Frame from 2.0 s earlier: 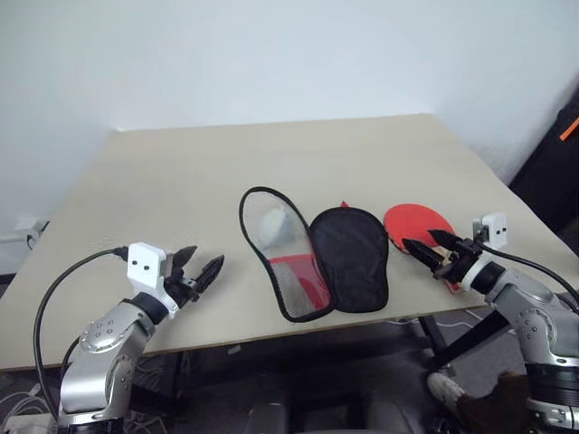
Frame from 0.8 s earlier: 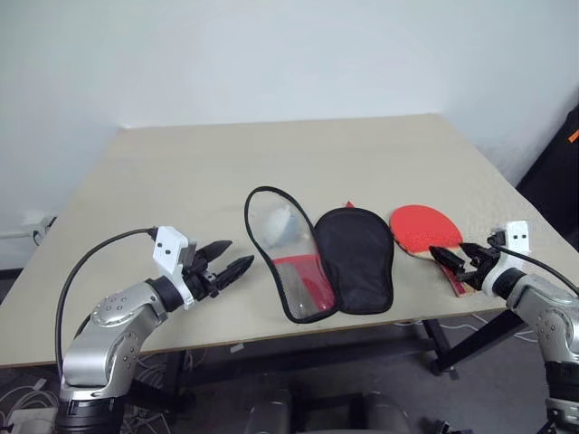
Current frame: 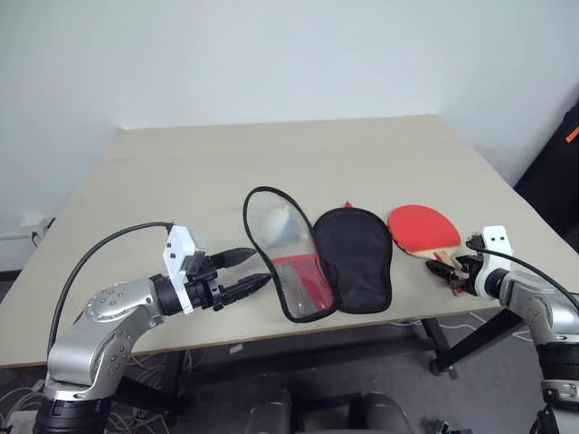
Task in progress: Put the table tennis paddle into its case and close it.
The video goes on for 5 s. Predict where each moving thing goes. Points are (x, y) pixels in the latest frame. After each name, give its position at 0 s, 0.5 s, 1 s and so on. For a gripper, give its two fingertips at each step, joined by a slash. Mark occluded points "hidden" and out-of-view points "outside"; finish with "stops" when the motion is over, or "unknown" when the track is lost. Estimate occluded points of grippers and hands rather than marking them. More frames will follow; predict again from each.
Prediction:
red table tennis paddle: (427, 238) (419, 237) (418, 234) (426, 193) (384, 228) (359, 224) (345, 228) (346, 212) (331, 231) (331, 237) (333, 239)
red and black paddle case: (319, 257) (315, 257) (313, 256) (312, 257) (308, 256) (301, 256) (292, 258) stops
blue and white plush keychain: (280, 226) (276, 227) (275, 226) (275, 226) (270, 225) (264, 225) stops
left gripper: (257, 250)/(272, 275) (265, 249)/(280, 274) (266, 249)/(281, 274) (269, 249)/(283, 274) (275, 246)/(289, 271) (280, 245)/(293, 270) (284, 246)/(296, 271) stops
right gripper: (426, 262)/(451, 259) (429, 262)/(443, 259) (429, 260)/(443, 258) (435, 225)/(451, 222) (391, 251)/(404, 248) (365, 245)/(377, 242) (348, 250)/(361, 247) (348, 235)/(361, 231) (335, 253)/(348, 250) (335, 260)/(348, 257) (339, 263)/(350, 259)

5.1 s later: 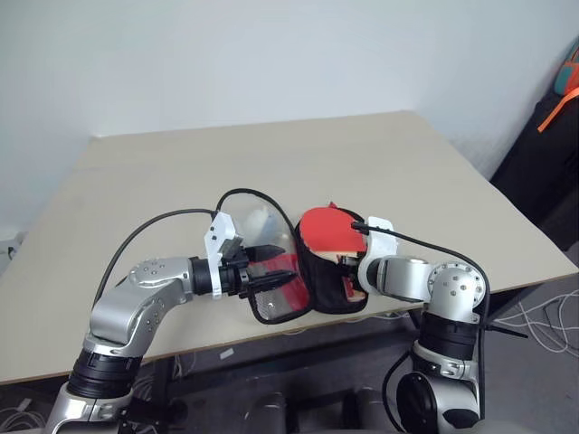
red and black paddle case: (293, 258) (294, 258) (292, 258) (295, 257) (295, 257) (299, 256) (319, 252) (339, 251) (339, 255) stops
blue and white plush keychain: (261, 225) (259, 225) (257, 226) (260, 226) (261, 226) (263, 225) (269, 222) (269, 218) (276, 215) stops
left gripper: (286, 250)/(298, 273) (286, 250)/(298, 274) (283, 251)/(295, 276) (254, 256)/(267, 277) (218, 261)/(232, 278) (222, 263)/(235, 280) (282, 247)/(293, 265) (322, 248)/(334, 266) (320, 258)/(330, 276) (311, 260)/(321, 278) (311, 258)/(322, 277)
right gripper: (339, 264)/(351, 259) (336, 255)/(342, 250) (369, 245)/(374, 241) (368, 252)/(375, 244) (365, 256)/(375, 243) (361, 257)/(373, 240) (367, 237)/(380, 223) (396, 198)/(412, 190) (389, 250)/(403, 241) (379, 305)/(388, 288) (361, 307)/(374, 288)

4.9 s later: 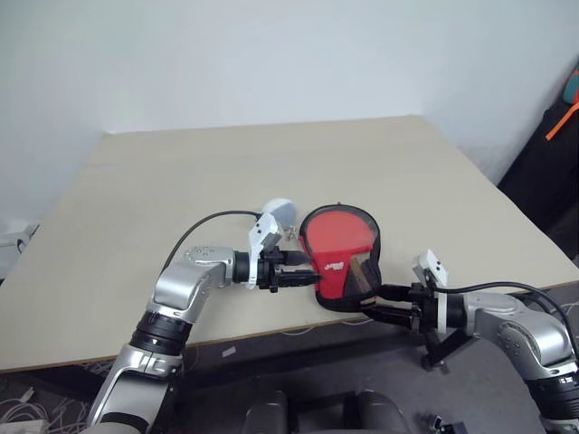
red table tennis paddle: (343, 243) (344, 244) (345, 244) (345, 244) (345, 244) (347, 244) (350, 244) (352, 250) (356, 265) (361, 276) (359, 276)
red and black paddle case: (342, 255) (343, 255) (345, 256) (345, 256) (345, 256) (347, 256) (351, 257) (355, 263) (359, 279) (366, 292) (364, 291)
blue and white plush keychain: (280, 215) (282, 215) (283, 214) (283, 214) (283, 214) (284, 215) (286, 215) (292, 219) (292, 234) (287, 251) (286, 250)
left gripper: (311, 258)/(322, 277) (311, 257)/(322, 276) (311, 258)/(322, 276) (321, 263)/(328, 276) (331, 269)/(335, 276) (338, 271)/(340, 275) (340, 276)/(343, 279) (343, 285)/(346, 289) (348, 305)/(351, 310) (359, 319)/(361, 325) (344, 305)/(347, 311)
right gripper: (359, 309)/(372, 290) (369, 298)/(380, 279) (393, 277)/(405, 259) (394, 262)/(409, 249) (396, 248)/(412, 238) (394, 245)/(411, 236) (388, 251)/(405, 242) (385, 252)/(402, 243) (384, 250)/(402, 240) (386, 246)/(405, 237) (381, 247)/(400, 237)

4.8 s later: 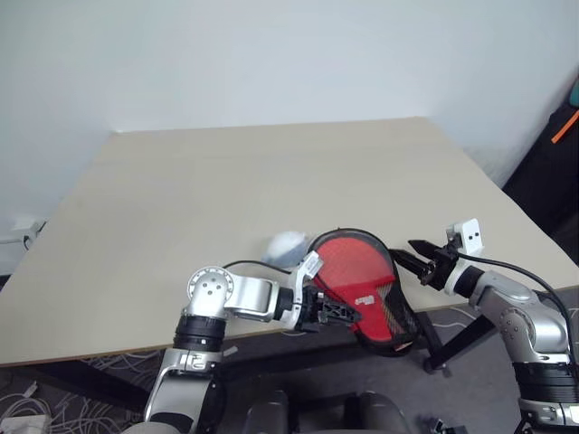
blue and white plush keychain: (287, 250) (285, 250) (283, 250) (283, 250) (283, 251) (282, 251) (285, 243) (310, 227) (335, 212) (363, 208) (365, 211)
left gripper: (359, 314)/(362, 319) (322, 293)/(325, 298) (303, 252)/(305, 256) (293, 232)/(301, 241) (287, 235)/(301, 248) (287, 238)/(297, 248) (292, 230)/(298, 236) (315, 218)/(322, 224) (339, 207)/(346, 213) (367, 202)/(374, 208) (373, 203)/(384, 218)
right gripper: (389, 250)/(408, 241) (369, 243)/(387, 232) (343, 255)/(354, 247) (330, 262)/(338, 256) (330, 261)/(338, 254) (331, 262)/(339, 256) (329, 267)/(337, 261) (328, 271)/(336, 264) (326, 274)/(335, 266) stops

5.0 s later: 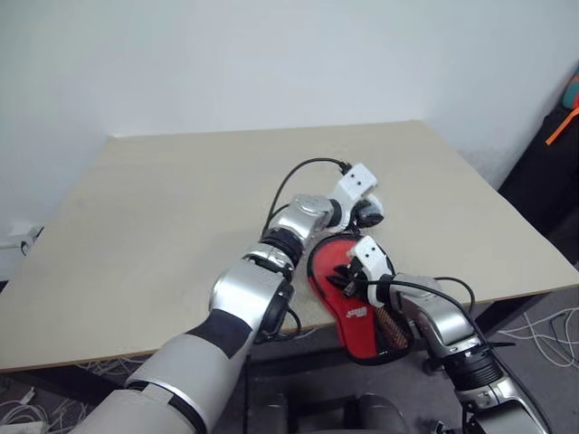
red table tennis paddle: (356, 279) (356, 279) (353, 278) (351, 277) (351, 277) (350, 277) (352, 277) (354, 277) (358, 278) (365, 281) (371, 283)
red and black paddle case: (360, 297) (359, 297) (356, 295) (354, 294) (353, 294) (353, 294) (354, 294) (357, 294) (362, 296) (369, 299) (375, 301)
blue and white plush keychain: (365, 211) (349, 209) (343, 207) (338, 206) (338, 206) (338, 205) (348, 201) (380, 211) (414, 232) (436, 269) (437, 304)
left gripper: (373, 203)/(384, 218) (348, 197)/(356, 212) (342, 233)/(351, 248) (338, 265)/(347, 279) (334, 266)/(344, 281) (330, 268)/(342, 282) (332, 262)/(344, 276) (336, 259)/(347, 274) (342, 259)/(353, 274) (350, 261)/(362, 275) (356, 262)/(367, 278)
right gripper: (325, 277)/(333, 269) (344, 258)/(353, 251) (353, 233)/(364, 228) (354, 209)/(369, 203) (341, 212)/(354, 202) (333, 213)/(344, 201) (343, 210)/(354, 198) (379, 219)/(390, 210) (417, 243)/(428, 237) (445, 284)/(456, 278) (459, 321)/(472, 309)

